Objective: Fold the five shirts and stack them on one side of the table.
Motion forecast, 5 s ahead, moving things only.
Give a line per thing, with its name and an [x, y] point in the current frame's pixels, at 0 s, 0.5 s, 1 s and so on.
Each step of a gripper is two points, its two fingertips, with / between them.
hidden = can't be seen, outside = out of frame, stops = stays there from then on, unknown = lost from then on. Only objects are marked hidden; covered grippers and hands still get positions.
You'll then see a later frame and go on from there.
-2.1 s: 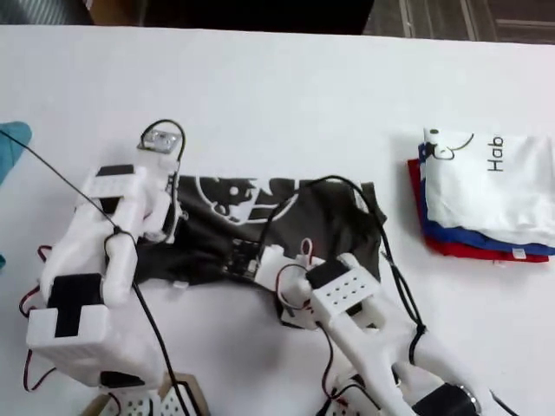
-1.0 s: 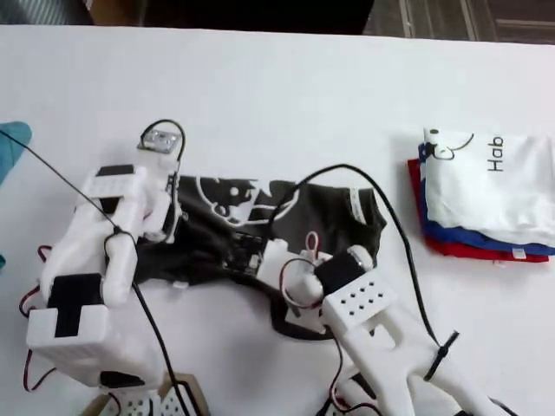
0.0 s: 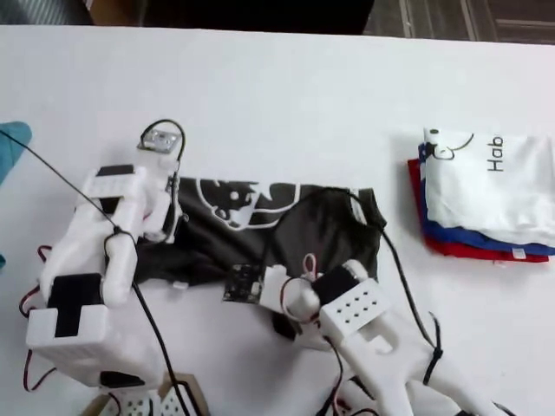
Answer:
dark gray printed shirt: [256, 242] [256, 242] [256, 242] [256, 241] [251, 235] [247, 230] [243, 225] stops
left gripper: [161, 242]/[152, 241] [161, 242]/[152, 241] [161, 242]/[152, 241] [161, 242]/[152, 241] [161, 242]/[152, 241] [161, 242]/[152, 241] [161, 242]/[152, 241] [161, 242]/[152, 241] [161, 242]/[152, 241] [160, 240]/[149, 239] [153, 229]/[136, 228]
right gripper: [324, 339]/[330, 313] [334, 336]/[339, 310] [329, 344]/[332, 320] [328, 329]/[331, 320] [326, 283]/[329, 273] [325, 236]/[328, 227] [326, 198]/[329, 188] [333, 198]/[336, 187] [320, 216]/[328, 200] [318, 193]/[335, 173] [323, 206]/[340, 186]

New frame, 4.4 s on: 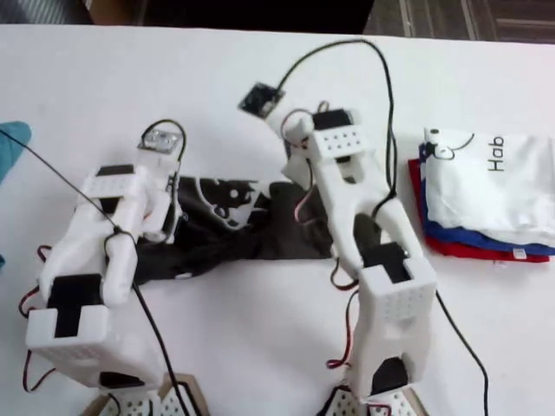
dark gray printed shirt: [243, 224] [242, 224] [241, 224] [239, 224] [238, 224] [238, 224] [230, 223] [217, 219] [235, 219] [269, 218] [286, 220]
left gripper: [161, 242]/[152, 241] [154, 231]/[139, 230] [148, 220]/[126, 219] [134, 215]/[105, 214] [115, 225]/[89, 227] [113, 226]/[98, 228] [103, 218]/[94, 220] [88, 205]/[80, 209] [151, 200]/[143, 200] [262, 191]/[255, 185] [337, 202]/[332, 195]
right gripper: [317, 191]/[334, 170] [322, 203]/[339, 183] [327, 215]/[344, 196] [331, 228]/[349, 210] [331, 236]/[349, 218] [331, 237]/[349, 219] [323, 239]/[341, 220] [310, 241]/[329, 221] [343, 249]/[365, 232] [395, 263]/[423, 252] [447, 289]/[479, 294]

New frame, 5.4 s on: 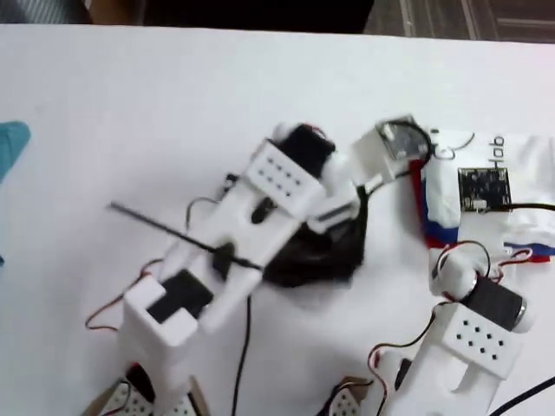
dark gray printed shirt: [291, 231] [290, 237] [290, 237] [290, 237] [290, 237] [290, 237] [290, 239] [291, 241] [292, 243] stops
left gripper: [341, 223]/[324, 201] [252, 179]/[229, 166] [165, 184]/[143, 180] [91, 213]/[74, 217] [101, 234]/[91, 237] stops
right gripper: [440, 296]/[471, 296] [394, 283]/[423, 275] [349, 239]/[373, 224] [295, 221]/[313, 205] [297, 229]/[309, 217] [299, 234]/[309, 224] [301, 248]/[311, 239] [315, 268]/[324, 260] [327, 279]/[336, 271] [319, 286]/[328, 277] [323, 295]/[332, 286]

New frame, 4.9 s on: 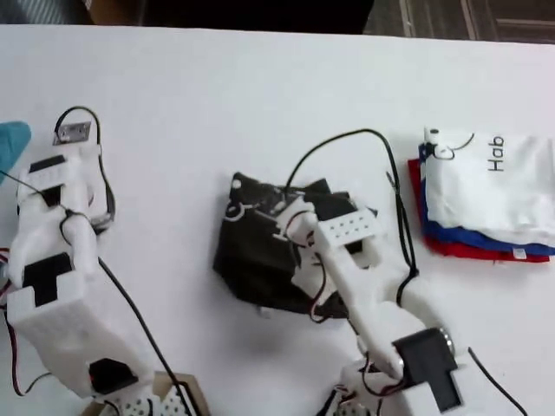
dark gray printed shirt: [292, 245] [292, 247] [292, 248] [292, 249] [292, 249] [292, 249] [291, 249] [290, 245] [298, 224] stops
right gripper: [323, 296]/[331, 287] [326, 292]/[336, 283] [341, 267]/[355, 258] [359, 228]/[379, 219] [358, 222]/[378, 213] [353, 221]/[369, 213] [341, 221]/[354, 213] [343, 212]/[351, 207] [347, 182]/[356, 177] [343, 181]/[353, 176] [339, 183]/[351, 176]

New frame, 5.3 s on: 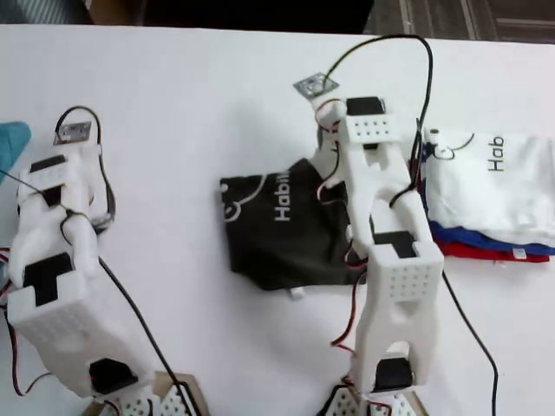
dark gray printed shirt: [297, 224] [297, 219] [297, 219] [297, 220] [297, 220] [297, 220] [300, 216] [305, 209] [325, 198] [401, 174] [477, 150]
right gripper: [336, 185]/[347, 179] [338, 176]/[349, 170] [338, 176]/[353, 168] [339, 185]/[361, 178] [337, 200]/[362, 193] [335, 209]/[356, 203] [339, 203]/[355, 198] [344, 191]/[357, 187] [363, 180]/[372, 177] [433, 176]/[444, 172] [504, 172]/[515, 168]

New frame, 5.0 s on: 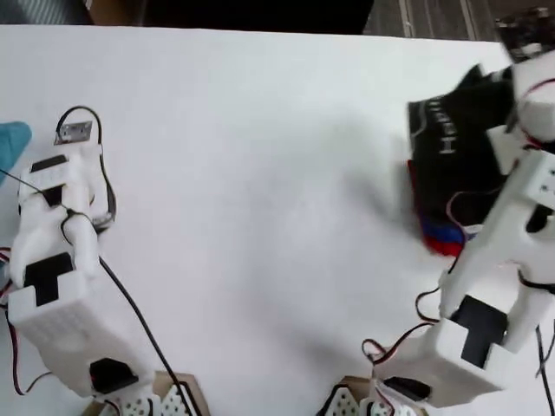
dark gray printed shirt: [477, 150] [483, 157] [489, 164] [494, 171] [494, 173] stops
left gripper: [101, 234]/[91, 237] [101, 234]/[91, 237] [101, 234]/[91, 237] [101, 234]/[91, 237] [101, 234]/[91, 237] [101, 234]/[91, 237] [101, 234]/[91, 237] [101, 234]/[91, 237] [79, 232]/[69, 236] [42, 228]/[32, 235] [19, 226]/[10, 234]
right gripper: [504, 172]/[515, 168] [519, 177]/[529, 176] [534, 182]/[543, 183] [530, 181]/[540, 184] [463, 169]/[481, 168] [456, 203]/[469, 201] [469, 214]/[481, 211] [455, 224]/[466, 221] [420, 249]/[431, 245] [378, 278]/[389, 271] [352, 298]/[362, 291]

